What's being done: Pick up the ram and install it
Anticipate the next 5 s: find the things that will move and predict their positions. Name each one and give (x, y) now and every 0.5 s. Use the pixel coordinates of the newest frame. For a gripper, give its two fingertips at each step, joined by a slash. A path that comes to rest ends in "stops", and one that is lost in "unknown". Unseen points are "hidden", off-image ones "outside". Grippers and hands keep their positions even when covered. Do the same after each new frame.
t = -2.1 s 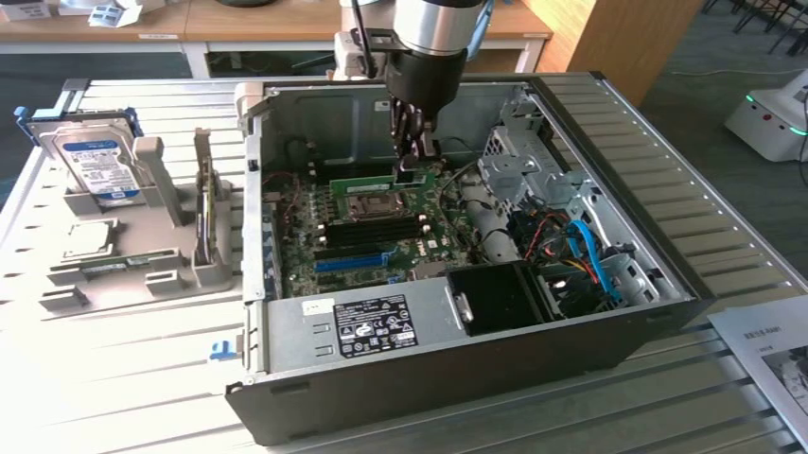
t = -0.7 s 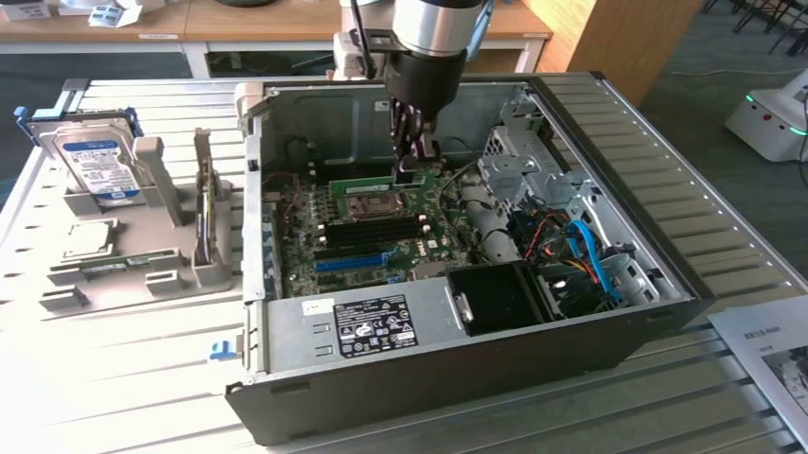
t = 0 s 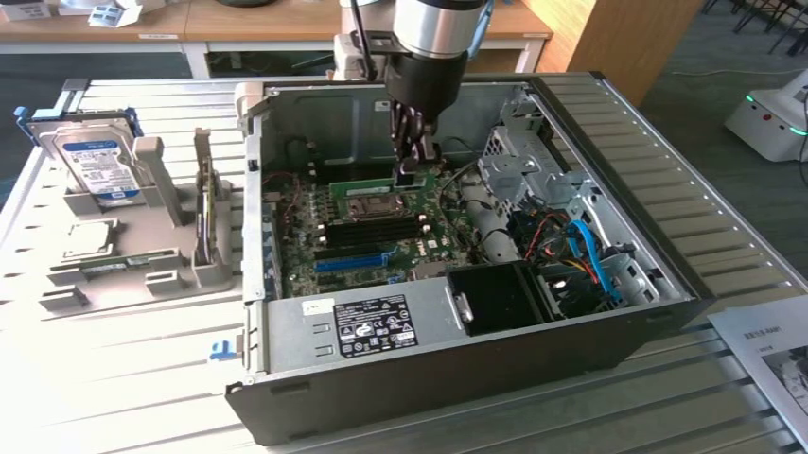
green RAM stick: (383, 187) (383, 188) (382, 189) (381, 192) (381, 195) (381, 197) (381, 201) (380, 204) (379, 207) (379, 211) (379, 214)
gripper: (434, 171)/(435, 172) (434, 172)/(435, 173) (433, 173)/(434, 175) (432, 177)/(432, 178) (431, 179)/(432, 180) (430, 181)/(431, 182) (429, 184)/(430, 185) (428, 187)/(429, 188) (427, 191)/(428, 192) (426, 194)/(427, 195) (425, 197)/(426, 198)

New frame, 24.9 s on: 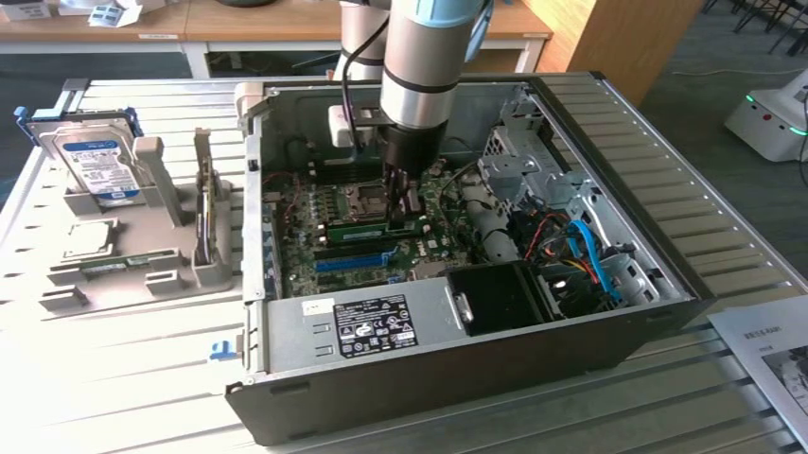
gripper: (418, 207)/(421, 216) (419, 203)/(422, 212) (420, 200)/(423, 209) (421, 197)/(424, 206) (422, 193)/(425, 203) (423, 190)/(426, 199) (424, 186)/(427, 196) (425, 183)/(428, 193) (426, 180)/(430, 190) stops

